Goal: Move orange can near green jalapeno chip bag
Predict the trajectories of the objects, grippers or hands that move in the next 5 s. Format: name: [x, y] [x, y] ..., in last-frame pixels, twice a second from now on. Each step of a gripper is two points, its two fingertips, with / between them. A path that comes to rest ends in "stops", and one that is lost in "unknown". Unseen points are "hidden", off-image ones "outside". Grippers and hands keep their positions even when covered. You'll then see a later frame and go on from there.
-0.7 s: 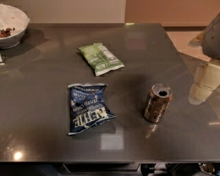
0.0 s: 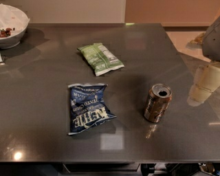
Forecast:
orange soda can: [158, 103] [158, 103] [158, 103] [158, 103] [157, 103] [157, 103] [152, 96] [147, 80] [141, 68] [135, 61] [131, 58]
robot gripper: [191, 104]/[186, 46] [184, 111]/[178, 55] [176, 117]/[170, 63] [169, 120]/[162, 72] [162, 115]/[157, 83] [156, 110]/[152, 90] [151, 101]/[147, 83] [145, 83]/[143, 67] [138, 70]/[139, 55] [132, 62]/[134, 49] [128, 60]/[130, 47]

